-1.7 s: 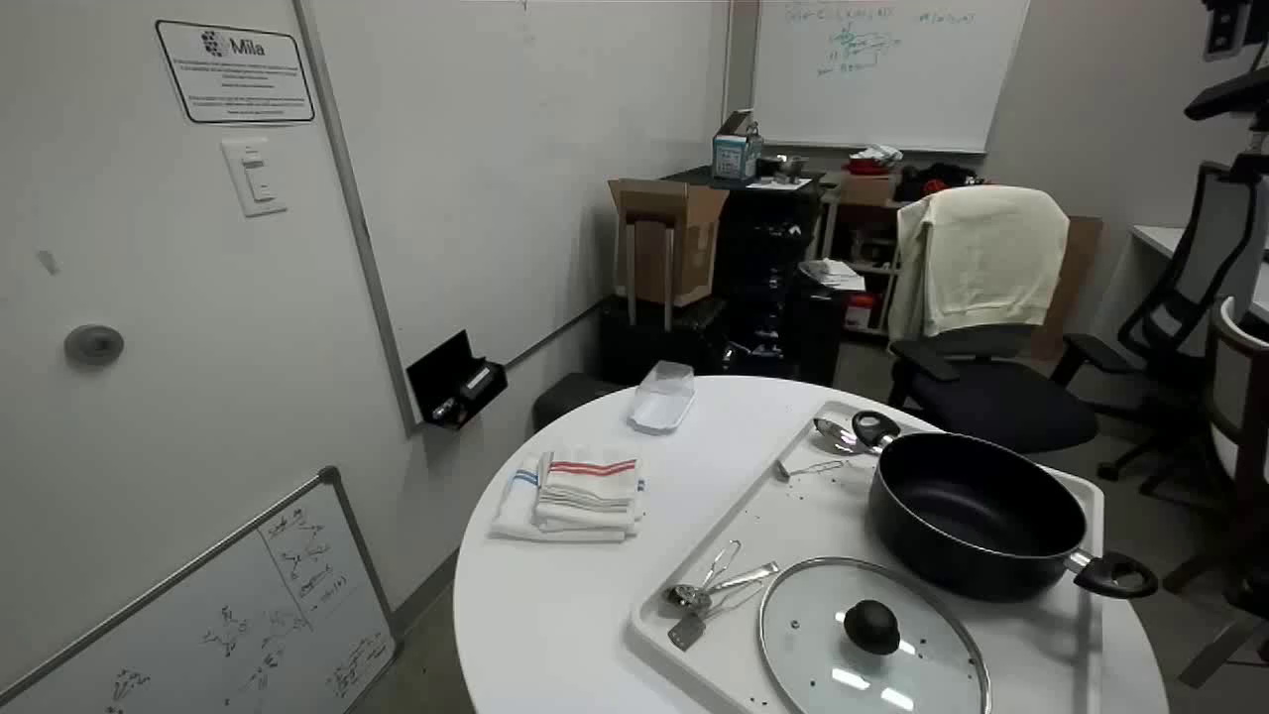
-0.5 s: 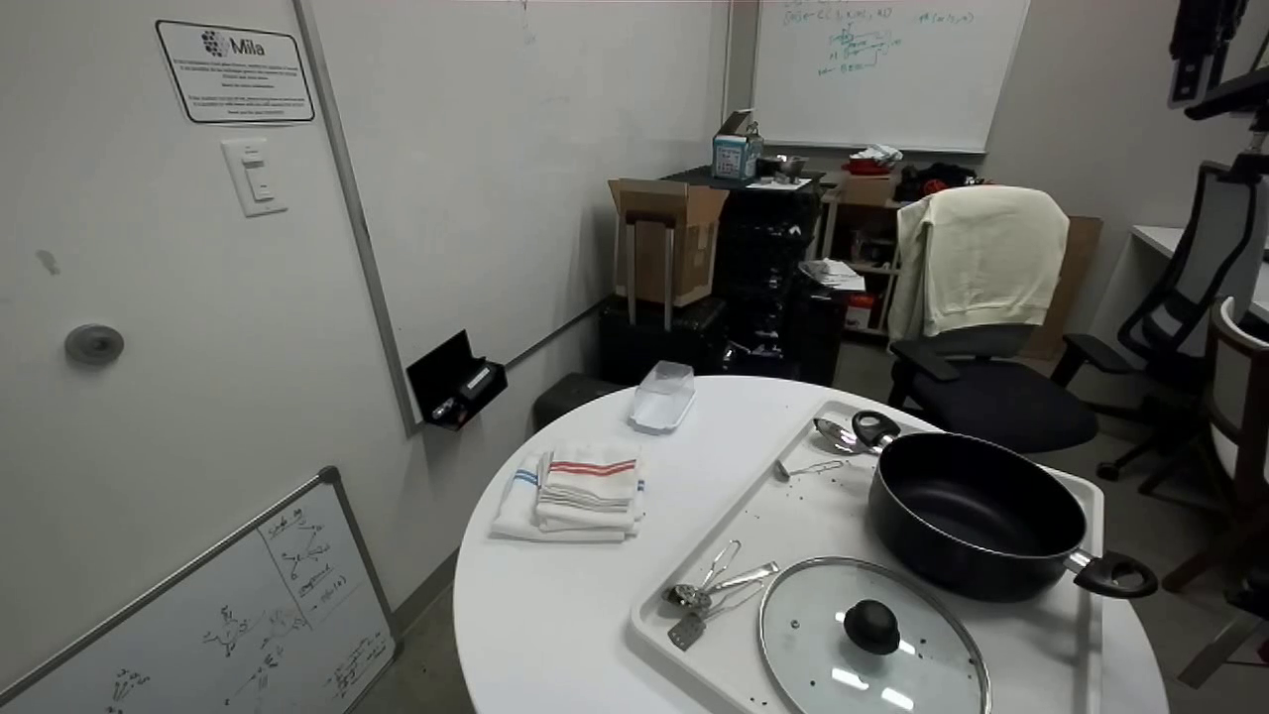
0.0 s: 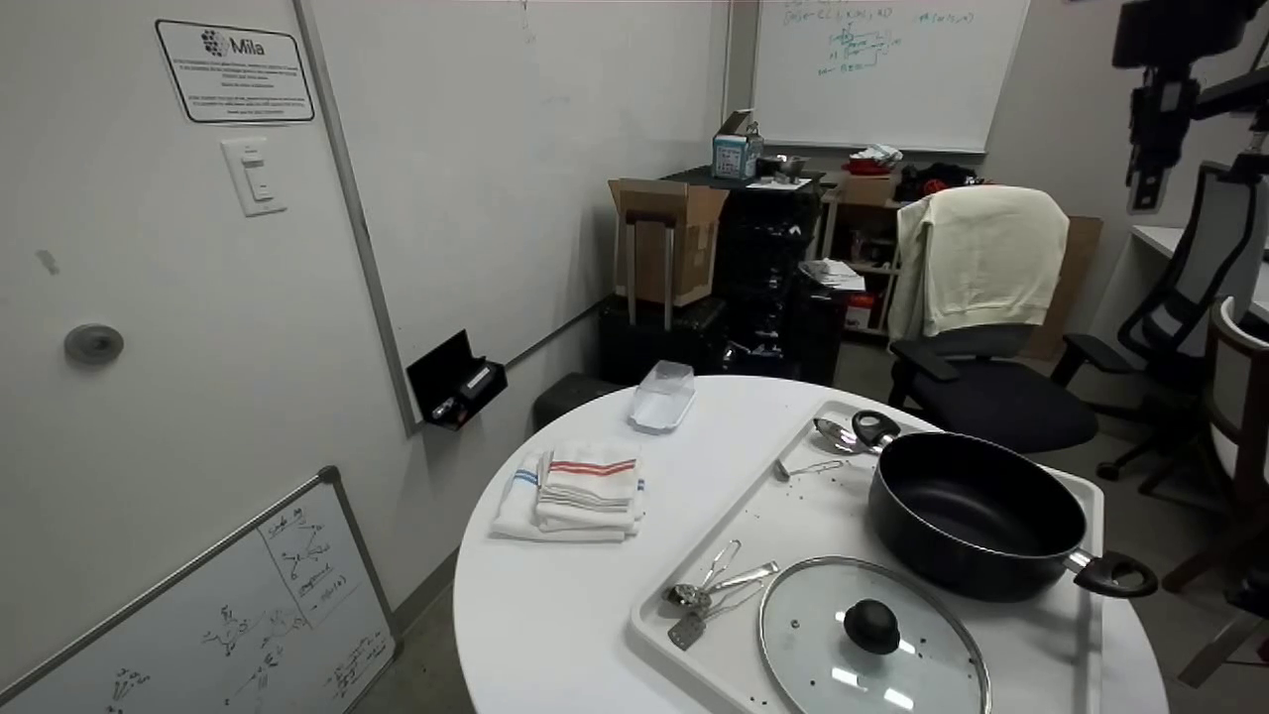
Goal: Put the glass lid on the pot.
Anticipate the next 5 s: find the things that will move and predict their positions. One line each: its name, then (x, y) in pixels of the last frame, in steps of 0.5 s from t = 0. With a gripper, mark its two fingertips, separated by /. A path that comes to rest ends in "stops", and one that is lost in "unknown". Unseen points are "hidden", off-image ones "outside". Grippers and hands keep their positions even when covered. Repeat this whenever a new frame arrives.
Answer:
gripper: (1140, 183)/(1139, 210) (1070, 310)/(1084, 352) (997, 420)/(1019, 475) (952, 497)/(986, 563) (916, 549)/(954, 622) (892, 584)/(930, 659) (873, 584)/(906, 657) (865, 583)/(894, 654) (864, 603)/(880, 644) (863, 605)/(878, 642) (866, 597)/(882, 634)

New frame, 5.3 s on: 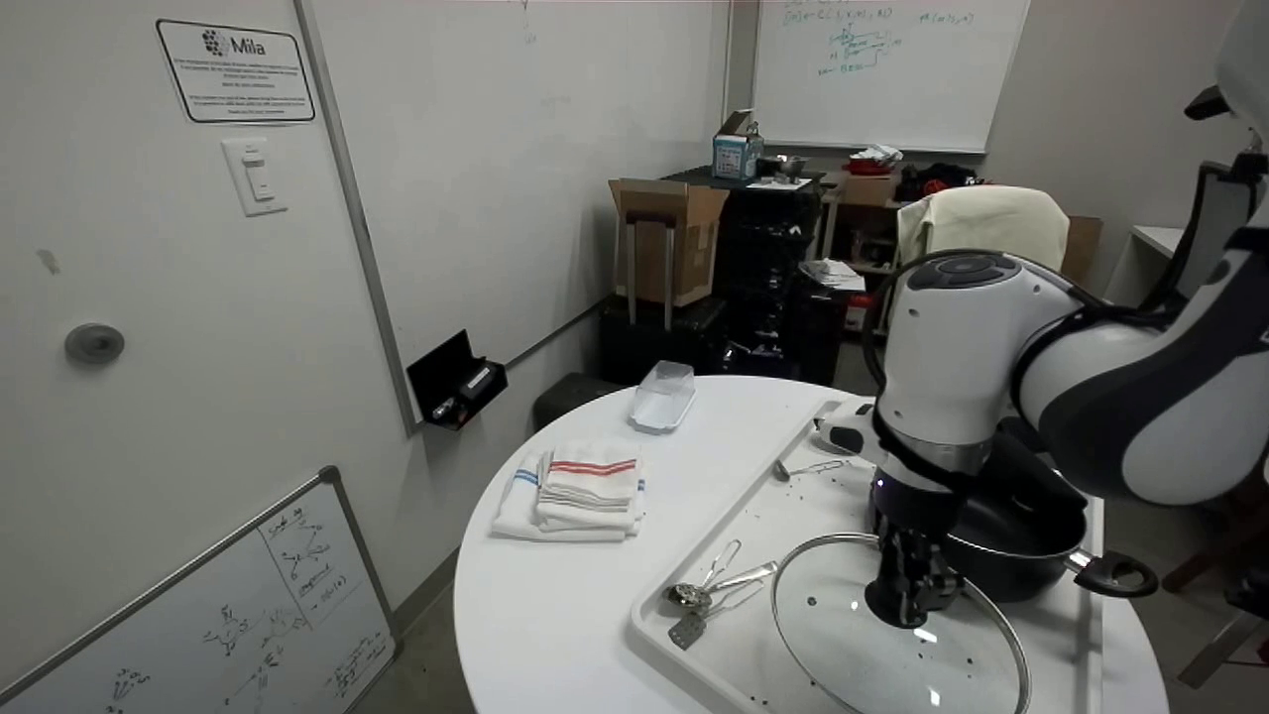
glass lid with black knob: (900, 633) (939, 605) (973, 569) (993, 533) (1010, 498) (1026, 462) (1016, 471) (1005, 479) (998, 482) (992, 485) (987, 488)
gripper: (884, 579)/(904, 616) (917, 544)/(942, 581) (949, 510)/(974, 546) (986, 466)/(1007, 496) (1013, 429)/(1029, 454) (1019, 420)/(1032, 443) (1010, 433)/(1022, 457) (1000, 439)/(1011, 462) (993, 442)/(1002, 465) (987, 446)/(995, 469) (983, 450)/(992, 473)

